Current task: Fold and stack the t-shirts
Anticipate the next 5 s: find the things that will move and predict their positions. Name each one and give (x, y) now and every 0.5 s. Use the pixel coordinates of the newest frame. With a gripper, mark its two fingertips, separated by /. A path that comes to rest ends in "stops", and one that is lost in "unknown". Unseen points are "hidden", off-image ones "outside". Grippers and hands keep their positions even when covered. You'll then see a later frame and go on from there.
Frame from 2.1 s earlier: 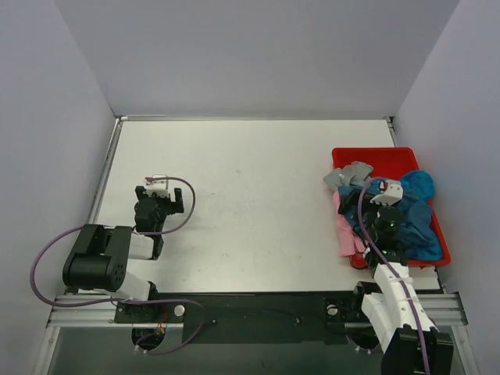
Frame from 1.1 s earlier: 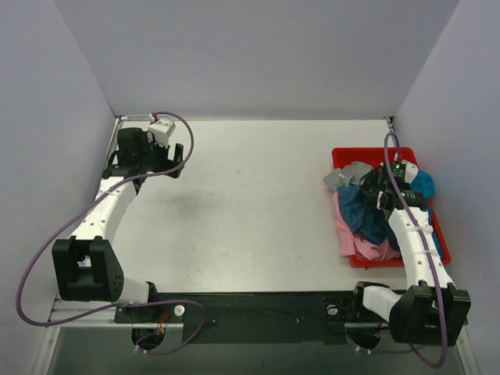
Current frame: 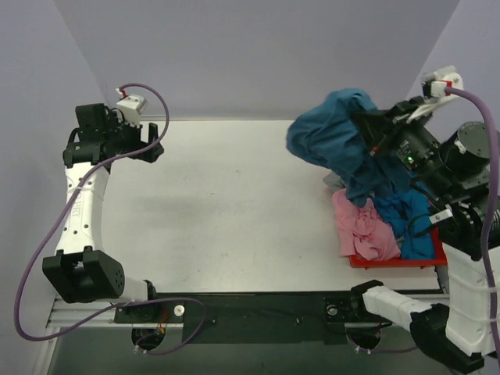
dark blue t-shirt: (348, 145) (226, 189) (224, 215) (225, 214) (226, 213) (238, 197) (255, 171) (268, 195) (269, 197) (260, 170) (243, 151)
robot's left gripper: (140, 141)/(163, 149) (110, 139)/(138, 145) (142, 166)/(160, 177) (128, 205)/(148, 211) (125, 201)/(147, 205) (118, 180)/(140, 186) (172, 144)/(191, 161) (220, 203)/(229, 222) (229, 210)/(234, 231) (230, 230)/(230, 230) (119, 88)/(119, 88)
robot's right gripper: (349, 111)/(353, 110) (238, 136)/(240, 134) (274, 164)/(297, 163) (225, 263)/(233, 238) (203, 269)/(205, 246) (182, 233)/(183, 231) (299, 138)/(302, 138) (314, 175)/(317, 176) (315, 175)/(317, 175) (315, 174)/(318, 175) (323, 123)/(325, 122)

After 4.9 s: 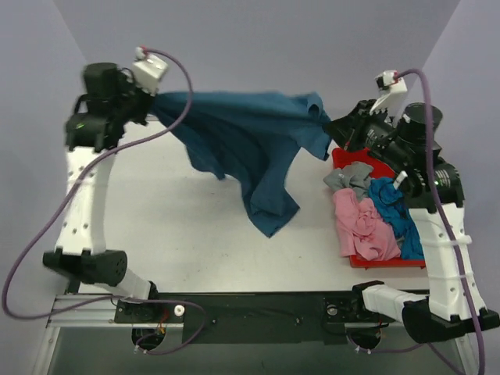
dark blue t-shirt: (250, 145) (217, 175) (218, 199) (270, 222) (287, 230) (287, 231) (287, 229) (286, 227) (264, 214) (175, 180) (177, 200)
robot's left gripper: (151, 103)/(151, 103) (33, 100)/(33, 100) (180, 129)/(180, 129) (301, 228)/(301, 228) (304, 236)/(302, 255) (216, 213)/(224, 225) (223, 218)/(230, 233) (232, 222)/(236, 239) (238, 231)/(238, 231) (189, 111)/(189, 111) (194, 148)/(194, 148)
robot's right gripper: (323, 125)/(326, 124) (311, 108)/(313, 105) (261, 96)/(263, 96) (302, 114)/(319, 120) (318, 180)/(341, 184) (286, 234)/(304, 232) (289, 247)/(291, 246) (302, 203)/(304, 203) (319, 198)/(322, 198) (330, 108)/(334, 108) (290, 195)/(292, 194)

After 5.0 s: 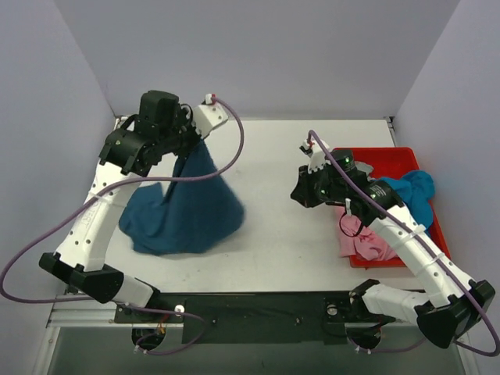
dark blue t-shirt: (186, 207) (285, 178) (284, 220) (281, 221) (280, 222) (284, 219) (288, 217) (290, 214) (289, 199) (272, 162) (241, 166)
robot's left gripper: (196, 140)/(196, 140) (223, 145)/(223, 145) (225, 239)/(225, 239) (219, 253)/(219, 259) (214, 252)/(215, 258) (210, 230)/(215, 252) (215, 219)/(222, 240) (210, 230)/(216, 248) (196, 211)/(196, 211) (131, 114)/(131, 114) (121, 90)/(121, 90)
robot's right gripper: (290, 195)/(292, 194) (306, 192)/(308, 191) (288, 187)/(306, 183) (234, 180)/(256, 173) (240, 196)/(242, 195) (275, 174)/(277, 173) (317, 172)/(320, 171) (331, 170)/(334, 170) (336, 156)/(339, 155) (371, 125)/(375, 124) (334, 73)/(337, 73)

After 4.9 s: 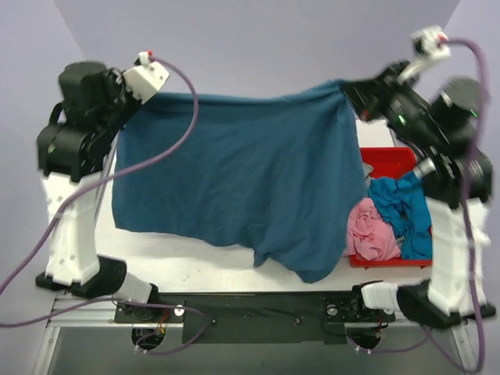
dark blue t-shirt: (242, 176) (231, 103) (230, 131) (234, 191) (233, 209) (233, 213) (233, 213) (234, 214) (236, 216) (237, 216) (238, 203)
robot's left gripper: (120, 95)/(120, 95) (116, 51)/(116, 51) (125, 121)/(125, 121) (142, 235)/(142, 235) (143, 260)/(143, 260) (144, 261)/(144, 261) (145, 260)/(145, 260) (147, 257)/(147, 257) (152, 257)/(152, 257) (154, 257)/(154, 257) (148, 247)/(148, 247)
robot's right gripper: (340, 81)/(343, 81) (315, 40)/(318, 40) (290, 139)/(292, 139) (284, 264)/(286, 262) (282, 295)/(297, 286) (287, 255)/(303, 253) (297, 259)/(300, 259) (312, 286)/(315, 286) (310, 308)/(325, 310) (308, 266)/(323, 273) (305, 244)/(307, 246)

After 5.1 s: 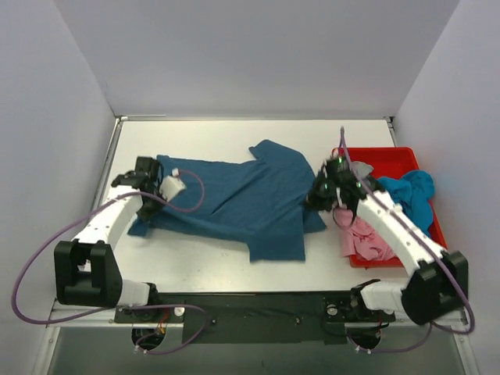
dark blue t-shirt: (238, 198) (219, 108) (230, 141) (228, 189) (227, 193) (227, 194) (230, 198) (232, 201) (232, 200) (236, 191) (238, 186)
robot's left gripper: (145, 217)/(145, 217) (100, 79)/(100, 79) (116, 160)/(116, 160) (148, 228)/(149, 229) (140, 238)/(152, 255) (131, 254)/(141, 270) (132, 252)/(141, 270) (140, 256)/(145, 275) (144, 259)/(144, 259) (141, 235)/(141, 235) (144, 211)/(144, 211)
robot's right gripper: (301, 204)/(303, 205) (311, 66)/(312, 68) (309, 148)/(311, 149) (304, 205)/(307, 206) (294, 196)/(317, 197) (304, 256)/(326, 255) (307, 262)/(310, 262) (317, 267)/(319, 267) (315, 257)/(318, 257) (323, 223)/(326, 224) (303, 186)/(306, 186)

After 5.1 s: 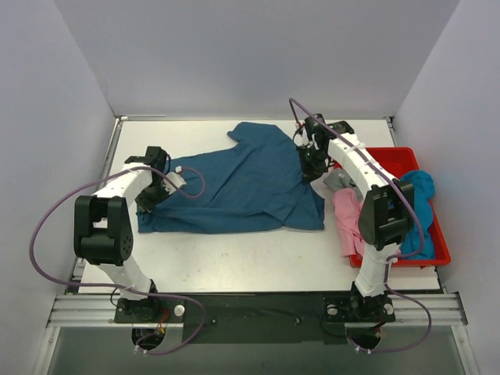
dark blue t-shirt: (238, 186) (238, 184) (238, 184) (238, 184) (238, 183) (235, 181) (235, 180) (235, 180) (234, 180) (233, 191) (232, 211)
robot's left gripper: (143, 212)/(143, 212) (137, 201)/(145, 209) (141, 194)/(150, 202) (152, 201)/(155, 214) (152, 206)/(152, 206) (144, 208)/(144, 208) (139, 191)/(146, 201) (145, 201)/(151, 215) (152, 218)/(156, 228) (144, 223)/(144, 223) (138, 247)/(140, 257)
robot's right gripper: (303, 183)/(305, 183) (302, 175)/(304, 175) (300, 170)/(303, 170) (300, 170)/(302, 170) (303, 170)/(306, 170) (303, 164)/(306, 165) (299, 166)/(313, 166) (310, 194)/(330, 195) (306, 215)/(317, 217) (312, 227)/(315, 227) (317, 270)/(321, 271)

